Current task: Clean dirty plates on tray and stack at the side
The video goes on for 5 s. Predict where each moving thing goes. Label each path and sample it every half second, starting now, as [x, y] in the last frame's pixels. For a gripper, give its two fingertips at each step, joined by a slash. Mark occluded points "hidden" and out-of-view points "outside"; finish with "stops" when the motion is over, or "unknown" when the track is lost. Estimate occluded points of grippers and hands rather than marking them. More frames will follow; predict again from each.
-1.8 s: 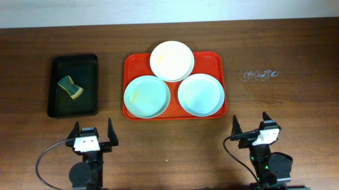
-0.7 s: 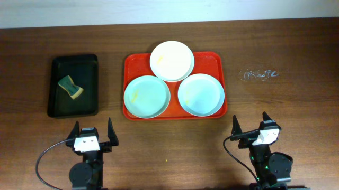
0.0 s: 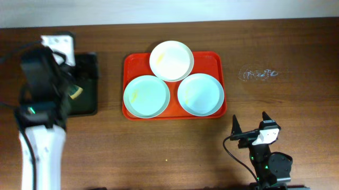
green and yellow sponge: [70, 87] [70, 87] [71, 87] [71, 88] [72, 89] [64, 75] [106, 81] [142, 91] [146, 94] stops
robot's left gripper: [63, 56]/[96, 55] [48, 81]/[66, 65] [59, 90]/[75, 78] [59, 95]/[76, 80] [71, 94]/[86, 80] [63, 71]/[63, 71] [58, 60]/[58, 60] [149, 95]/[151, 95] [99, 72]/[125, 64] [98, 78]/[124, 70] [98, 76]/[124, 69]
robot's right gripper: [235, 115]/[262, 113] [235, 115]/[262, 113] [235, 115]/[262, 113] [235, 115]/[262, 113] [235, 115]/[262, 113] [235, 115]/[262, 113] [235, 115]/[262, 113] [235, 115]/[262, 113] [236, 114]/[264, 111] [243, 100]/[275, 91] [178, 85]/[199, 85]

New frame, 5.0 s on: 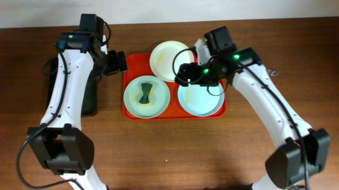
green and yellow sponge: [146, 94] [146, 94] [146, 94] [147, 94] [148, 94] [147, 96] [147, 89] [132, 98] [130, 95] [128, 92] [112, 88]
pale green plate: [147, 97] [147, 97] [147, 97] [148, 97] [149, 97] [149, 97] [149, 97] [147, 97] [147, 97] [148, 98] [147, 85]
robot's left gripper: [98, 76]/[124, 69] [99, 77]/[125, 70] [99, 80]/[125, 73] [119, 87]/[141, 83] [138, 90]/[149, 89] [148, 94]/[148, 94] [146, 86]/[146, 86] [129, 96]/[129, 96] [154, 101]/[154, 101] [139, 101]/[139, 101] [97, 80]/[97, 80]
robot's right gripper: [178, 85]/[199, 85] [166, 96]/[176, 95] [167, 96]/[176, 94] [171, 97]/[174, 96] [172, 97]/[173, 97] [172, 97]/[173, 97] [172, 97]/[173, 96] [170, 97]/[171, 97] [172, 97]/[173, 96] [171, 97]/[172, 97] [175, 84]/[175, 84]

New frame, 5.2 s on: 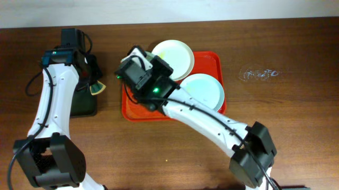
green and yellow sponge: [96, 86] [96, 86] [96, 86] [96, 86] [96, 85] [96, 85] [103, 85] [113, 85] [133, 87] [147, 89] [151, 81]
pale green plate: [146, 70] [163, 82] [202, 68] [247, 66] [246, 72] stops
white plate: [172, 60] [172, 60] [172, 60] [172, 60] [167, 63] [157, 69] [152, 77] [151, 86] [148, 87] stops
robot's left gripper: [92, 81]/[92, 81] [92, 81]/[92, 81] [92, 82]/[92, 82] [92, 81]/[92, 81] [92, 80]/[92, 80] [92, 81]/[92, 81] [97, 79]/[97, 79] [106, 80]/[106, 80] [131, 81]/[131, 81] [142, 86]/[142, 86] [151, 78]/[151, 78]
robot's right gripper: [163, 61]/[163, 61] [170, 70]/[170, 70] [224, 53]/[224, 53] [263, 71]/[276, 76] [191, 51]/[213, 52] [187, 68]/[188, 69] [165, 84]/[173, 83] [166, 81]/[171, 77] [170, 86]/[170, 86] stops

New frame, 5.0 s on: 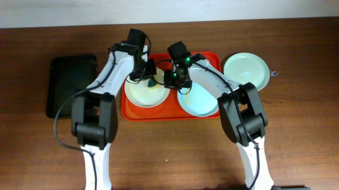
green and yellow sponge: [153, 81] [128, 83] [121, 89] [102, 77] [102, 78] [102, 78] [102, 78] stops
white plate: [147, 87] [146, 87] [146, 83] [159, 59] [185, 53] [226, 63] [246, 71] stops
light blue plate: [200, 95] [199, 95] [199, 96] [199, 96] [199, 96] [199, 96] [198, 96] [197, 96] [196, 96] [191, 95] [179, 94]
robot's left gripper: [151, 76]/[151, 76] [141, 78]/[141, 78] [114, 85]/[114, 85] [98, 72]/[98, 72] [98, 73]/[98, 73] [98, 73]/[98, 73] [98, 73]/[98, 73] [99, 72]/[99, 72] stops
robot's right gripper: [170, 87]/[170, 87] [169, 88]/[169, 88] [168, 88]/[168, 88] [181, 46]/[181, 46] [182, 62]/[182, 62] [269, 72]/[269, 72] [221, 66]/[242, 70] [216, 97]/[225, 99] [213, 98]/[223, 99] [205, 100]/[213, 101] [204, 97]/[207, 98]

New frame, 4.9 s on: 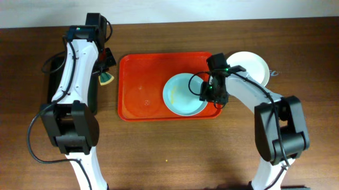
green and yellow sponge: [105, 77] [101, 77] [97, 74] [94, 71] [101, 73] [123, 84] [143, 94] [136, 97] [151, 91] [124, 84] [87, 91]
light blue plate: [186, 94] [153, 92] [152, 92] [151, 93] stops
robot's left gripper: [101, 72]/[101, 72] [98, 71]/[98, 71] [75, 86]/[75, 86] [74, 94]/[74, 94] [127, 77]/[127, 77] [143, 91]/[143, 91] [143, 88]/[143, 88] [125, 88]/[125, 88] [156, 90]/[156, 90] [120, 80]/[120, 80] [73, 90]/[75, 88]
robot's right gripper: [203, 99]/[214, 101] [173, 88]/[183, 89] [174, 91]/[175, 91] [174, 91]/[174, 91] [170, 93]/[170, 93] [172, 93]/[172, 93] stops

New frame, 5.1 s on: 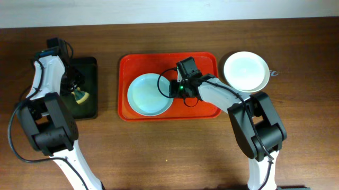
light blue plate: [150, 94] [151, 74] [155, 76] [185, 65] [243, 62] [246, 71] stops
robot's left gripper: [71, 94]/[79, 88] [52, 81]/[73, 63] stops
robot's right gripper: [173, 93]/[173, 93] [178, 62]/[179, 62] [157, 53]/[157, 53] [181, 62]/[181, 62] [270, 75]/[270, 75] [254, 71]/[273, 84] [223, 92]/[248, 89] [222, 119]/[248, 113] [229, 119]/[255, 112] [240, 113]/[267, 115] [240, 114]/[268, 114]

